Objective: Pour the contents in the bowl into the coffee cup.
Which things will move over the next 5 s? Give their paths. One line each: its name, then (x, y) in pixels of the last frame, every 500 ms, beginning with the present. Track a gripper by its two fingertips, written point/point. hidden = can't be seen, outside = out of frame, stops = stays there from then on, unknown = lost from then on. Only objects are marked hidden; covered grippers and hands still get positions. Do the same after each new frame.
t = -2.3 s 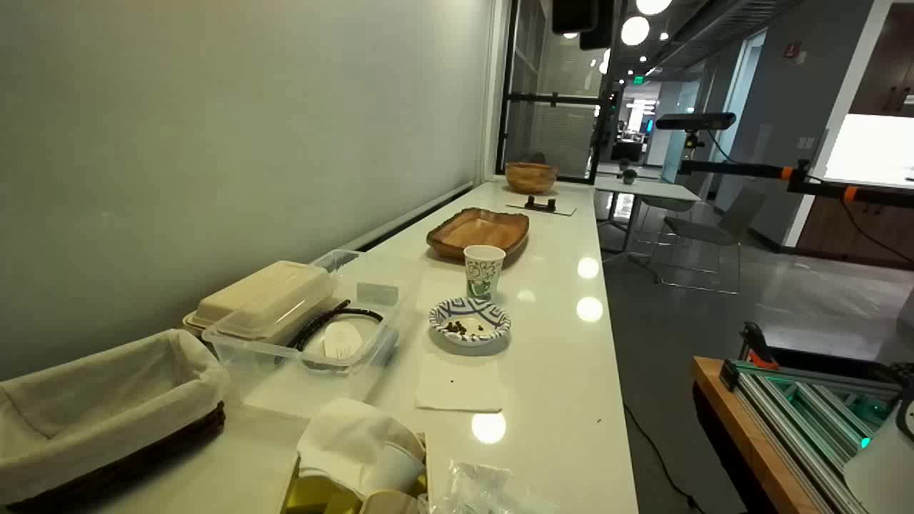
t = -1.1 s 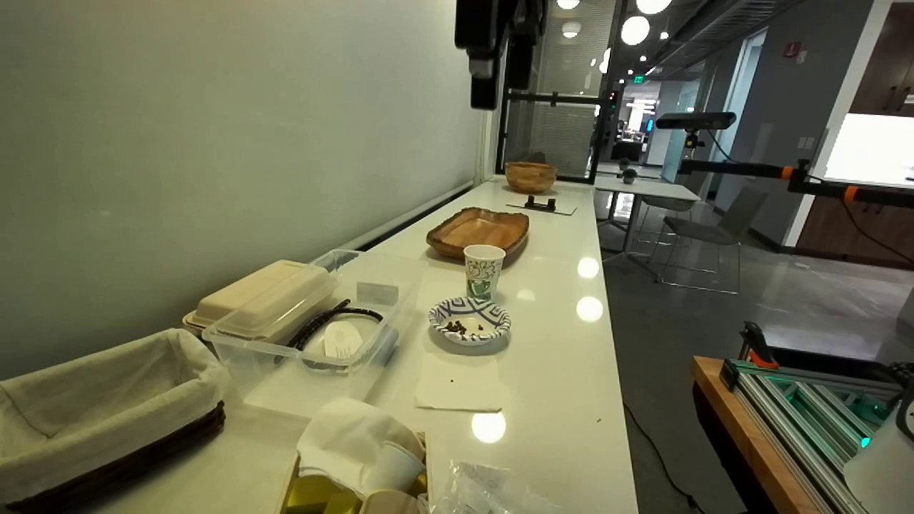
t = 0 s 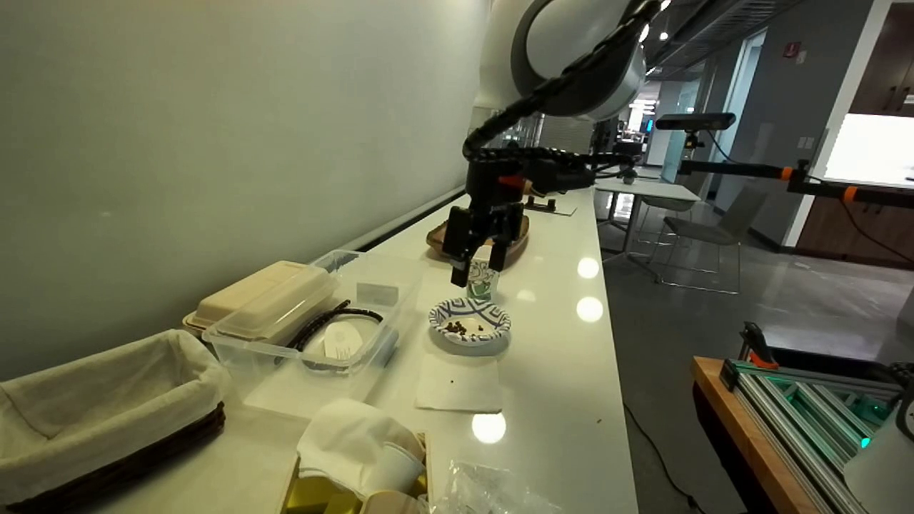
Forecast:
blue-patterned white paper bowl: (470, 324) (470, 324) (470, 324) (470, 324) (470, 324) (470, 324) (470, 324) (470, 324) (471, 323) (482, 304) (488, 263)
gripper: (493, 269)/(459, 283) (492, 267)/(459, 283) (482, 282)/(451, 303) (467, 304)/(436, 328) (454, 320)/(427, 344) (453, 335)/(434, 351) (449, 336)/(436, 347) (445, 338)/(438, 343) (444, 335)/(442, 337) (456, 324)/(454, 326) (463, 277)/(461, 278)

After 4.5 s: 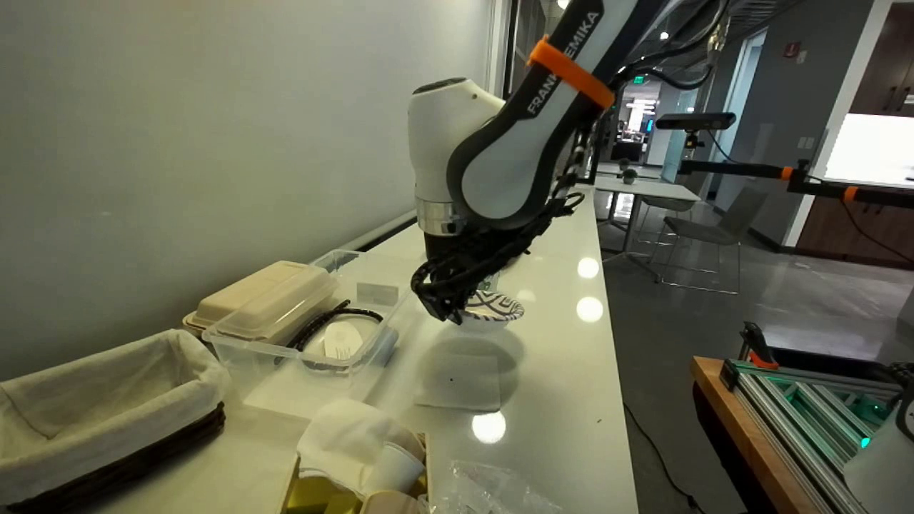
blue-patterned white paper bowl: (483, 303) (488, 260) (488, 244) (486, 240) (486, 239) (489, 234) (494, 227) (500, 215) (502, 210) (499, 214) (496, 222)
gripper: (457, 322)/(454, 324) (463, 274)/(461, 276) (474, 244)/(472, 245) (473, 240)/(472, 241) (473, 240)/(472, 241) (473, 240)/(472, 241) (479, 233)/(477, 233) (495, 214)/(494, 214) (498, 208)/(498, 208) (496, 211)/(496, 211) (495, 218)/(495, 217)

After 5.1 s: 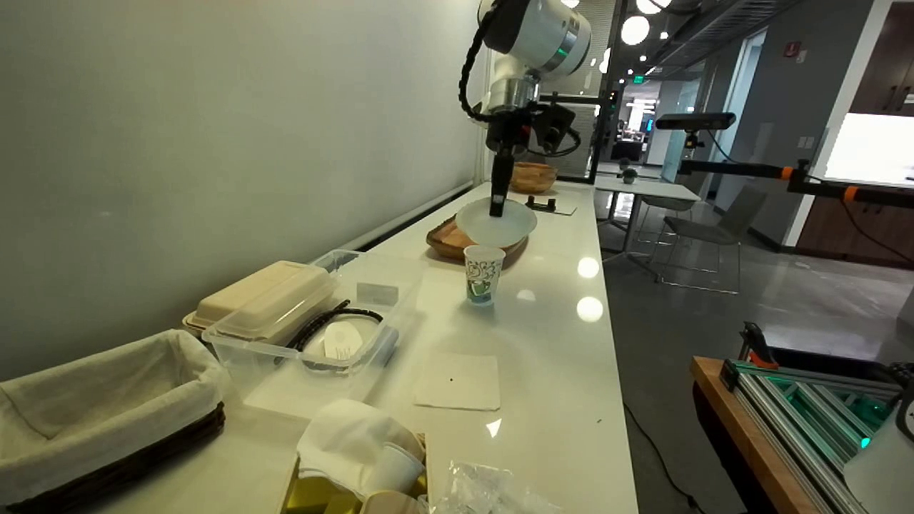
blue-patterned white paper bowl: (496, 223) (489, 218) (477, 212) (472, 214) (470, 213) (474, 214) (478, 213) stops
gripper: (494, 218)/(494, 218) (488, 213)/(488, 212) (476, 205)/(476, 204) (469, 206)/(469, 205) (466, 202)/(466, 200) (470, 204)/(470, 203) (473, 203)/(472, 201) (478, 198)/(478, 197) stops

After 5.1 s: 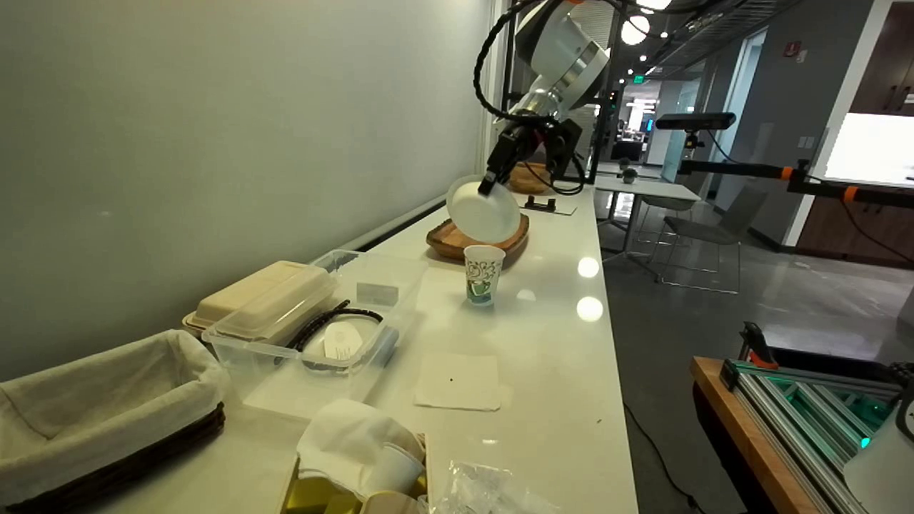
gripper: (481, 196)/(481, 194) (486, 195)/(486, 193) (493, 190)/(494, 188) (489, 192)/(490, 190) (486, 192)/(487, 190) (488, 189)/(489, 187) (488, 188)/(489, 186) (488, 187)/(489, 184) (488, 182)/(489, 179) (491, 176)/(492, 174) (492, 173)/(493, 170)

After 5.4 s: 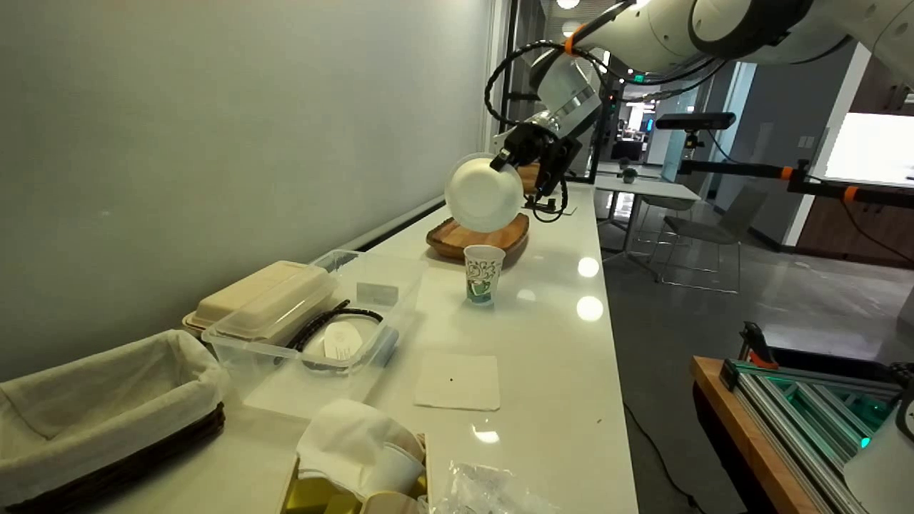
blue-patterned white paper bowl: (484, 193) (487, 187) (487, 183) (487, 182) (486, 183) (485, 183) (488, 176) (489, 176) (477, 187) (450, 188) (423, 211)
gripper: (492, 170)/(493, 168) (496, 164)/(497, 161) (496, 160)/(498, 157) (497, 158)/(499, 155) (496, 158)/(497, 155) (495, 158)/(497, 155) (501, 143)/(503, 141) (501, 151)/(502, 149) (485, 164)/(486, 161) (451, 169)/(451, 166) (414, 203)/(414, 202)

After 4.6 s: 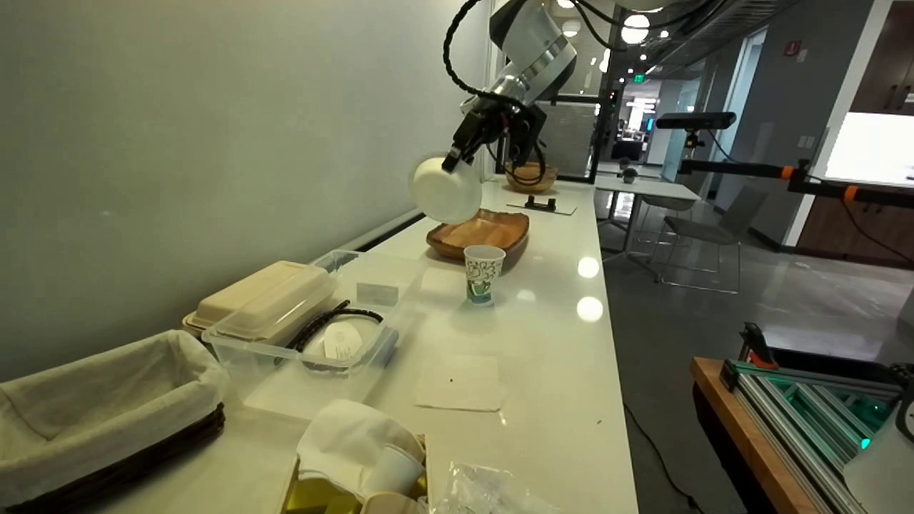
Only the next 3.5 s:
blue-patterned white paper bowl: (444, 188) (419, 215) (410, 224) (421, 216) (438, 212) (410, 214) (396, 238) (387, 267)
gripper: (443, 172)/(443, 170) (409, 213)/(408, 212) (402, 224)/(402, 224) (412, 218)/(412, 219) (443, 218)/(443, 219) (411, 221)/(411, 223) (394, 240)/(395, 242) (389, 238)/(390, 246)

